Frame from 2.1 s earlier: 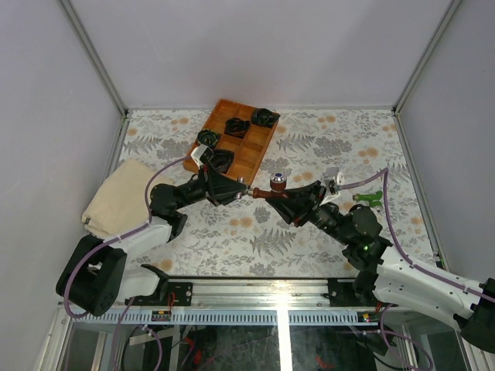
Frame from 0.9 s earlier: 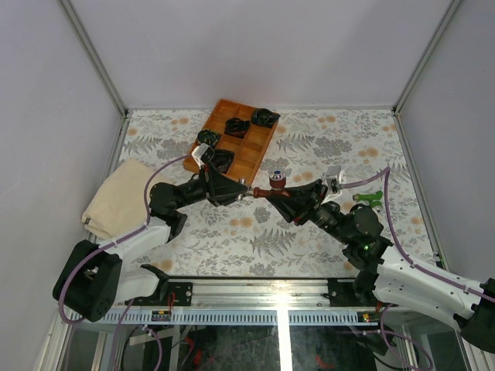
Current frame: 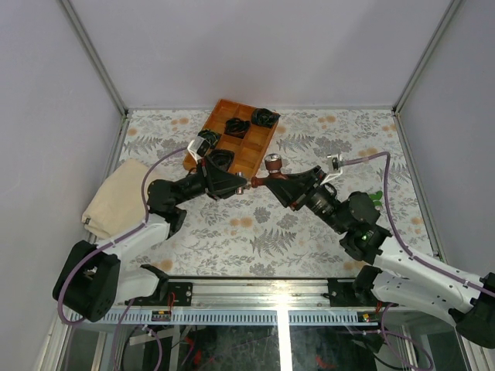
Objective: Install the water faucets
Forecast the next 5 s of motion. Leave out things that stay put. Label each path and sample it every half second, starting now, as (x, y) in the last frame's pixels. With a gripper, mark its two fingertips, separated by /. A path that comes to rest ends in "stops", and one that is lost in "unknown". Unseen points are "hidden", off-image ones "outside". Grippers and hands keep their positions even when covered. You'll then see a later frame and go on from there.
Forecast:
brown faucet with chrome cap: (275, 180) (274, 183) (273, 188) (272, 194) (271, 195) (271, 196) (274, 197) (278, 199) stops
robot's left gripper: (249, 181)/(247, 180) (247, 178)/(245, 177) (246, 174)/(244, 173) (246, 177)/(245, 175) (246, 177)/(246, 176) (246, 176)/(246, 176) (249, 177)/(249, 177) (249, 180)/(249, 181) (251, 189)/(251, 190) (248, 185)/(248, 185) (245, 187)/(245, 186)
robot's right gripper: (263, 180)/(266, 177) (261, 177)/(264, 175) (260, 184)/(263, 181) (259, 198)/(263, 193) (259, 199)/(263, 194) (256, 200)/(259, 197) (261, 200)/(263, 197) (262, 203)/(264, 200) (261, 200)/(264, 196) stops

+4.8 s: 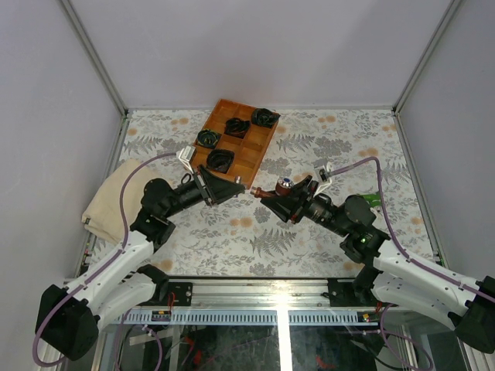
robot's left gripper: (245, 187)/(245, 186) (246, 186)/(245, 185) (248, 189)/(248, 187) (249, 189)/(248, 187) (248, 183)/(248, 183) (248, 183)/(248, 184) (248, 183)/(248, 185) (247, 183)/(247, 186) (248, 185)/(248, 190) (248, 190)/(248, 195) (249, 190)/(248, 196)
robot's right gripper: (262, 198)/(265, 193) (260, 199)/(264, 193) (259, 197)/(263, 192) (258, 197)/(262, 192) (258, 191)/(259, 189) (258, 191)/(259, 189) (258, 191)/(259, 189) (257, 191)/(257, 190) (258, 192)/(256, 191) stops

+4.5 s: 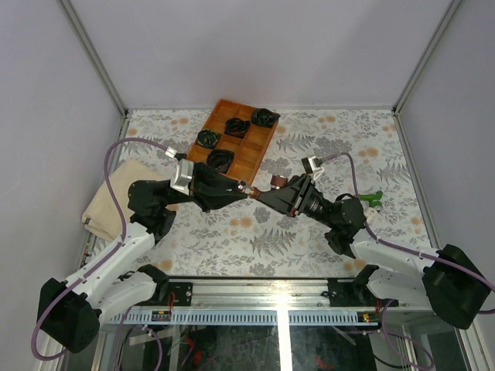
robot's left gripper: (248, 190)/(248, 195) (249, 191)/(248, 197) (248, 195)/(247, 201) (250, 194)/(249, 200) (251, 193)/(249, 200) (251, 194)/(251, 201) (252, 192)/(252, 199) (255, 190)/(253, 203) (259, 179)/(254, 215) (232, 151)/(244, 178) (226, 172)/(239, 165)

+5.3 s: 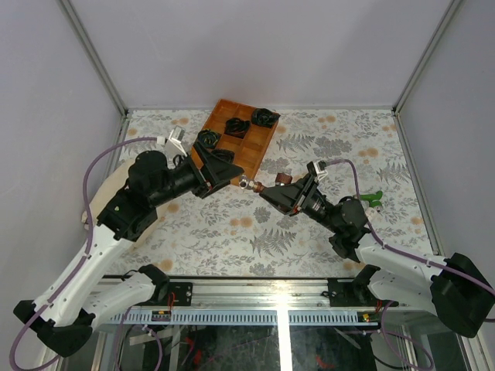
brown faucet with chrome cap: (278, 192) (278, 192) (278, 192) (278, 192) (279, 193) (281, 191) (286, 194) (295, 221) (297, 233) stops
silver tee pipe fitting: (246, 183) (245, 184) (245, 184) (245, 184) (248, 182) (246, 216) (236, 261) (224, 270) hidden hidden hidden
robot's left gripper: (232, 180)/(243, 169) (240, 183)/(247, 175) (244, 180)/(246, 176) (247, 176)/(248, 174) (255, 175)/(256, 176) (263, 202)/(265, 208) (258, 202)/(263, 207) (237, 227)/(249, 229) (229, 265)/(242, 271) (221, 266)/(232, 271) (220, 268)/(228, 272)
robot's right gripper: (264, 188)/(261, 191) (263, 189)/(261, 191) (263, 189)/(260, 191) (263, 189)/(260, 191) (267, 190)/(263, 191) (270, 185)/(265, 188) (271, 188)/(269, 189) (280, 229)/(285, 231) (282, 237)/(288, 238) (281, 233)/(287, 235) (282, 232)/(287, 233)

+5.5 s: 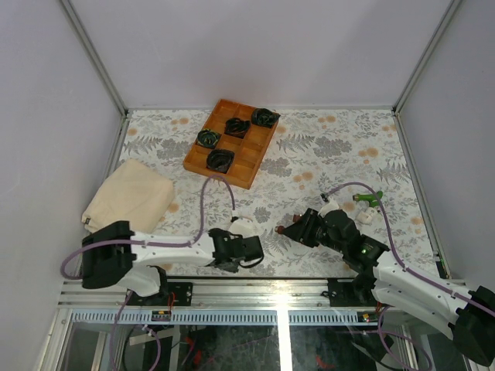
brown faucet with chrome cap: (297, 229) (297, 230) (297, 230) (297, 229) (297, 228) (298, 227) (298, 228) (298, 228) (298, 226) (300, 220) (301, 216)
silver tee pipe fitting: hidden hidden hidden hidden hidden hidden hidden hidden (241, 228) (241, 213) (241, 207)
robot's left gripper: (225, 262)/(230, 263) (245, 230)/(250, 231) (250, 240)/(255, 242) (243, 241)/(257, 245) (242, 236)/(259, 239) (242, 242)/(256, 245) (243, 238)/(254, 240) (248, 239)/(252, 239) (247, 239)/(251, 240) (247, 211)/(250, 210) (249, 204)/(251, 203)
robot's right gripper: (283, 231)/(288, 233) (282, 233)/(288, 235) (283, 233)/(288, 234) (283, 232)/(288, 234) (283, 229)/(288, 231) (283, 228)/(288, 230) (284, 229)/(289, 231) (284, 230)/(289, 232) (284, 230)/(289, 232) (285, 220)/(289, 220) (286, 214)/(292, 212)

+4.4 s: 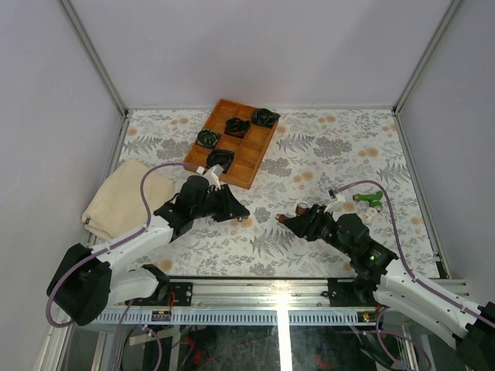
brown faucet with chrome cap: (300, 220) (301, 217) (302, 213) (300, 210) (293, 208) (288, 206) (285, 207) (284, 207) (284, 204) (285, 200) (285, 199)
silver tee pipe fitting: (241, 214) (241, 208) (241, 202) (242, 199) (246, 199) (247, 198) (248, 197) (249, 196) (250, 195) (251, 192) (252, 189)
robot's left gripper: (247, 213)/(249, 212) (250, 204)/(251, 204) (245, 200)/(247, 200) (251, 195)/(251, 194) (253, 195)/(252, 194) (254, 194)/(253, 193) (256, 195)/(255, 194) (256, 194)/(256, 194) (257, 194)/(257, 194) (259, 191)/(258, 191) (259, 188)/(259, 188)
robot's right gripper: (284, 221)/(289, 221) (286, 215)/(291, 214) (290, 211)/(296, 208) (283, 210)/(288, 205) (275, 207)/(278, 201) (270, 206)/(273, 200) (266, 208)/(268, 201) (266, 205)/(269, 199) (265, 205)/(269, 198) (266, 202)/(269, 197) (266, 199)/(267, 198)

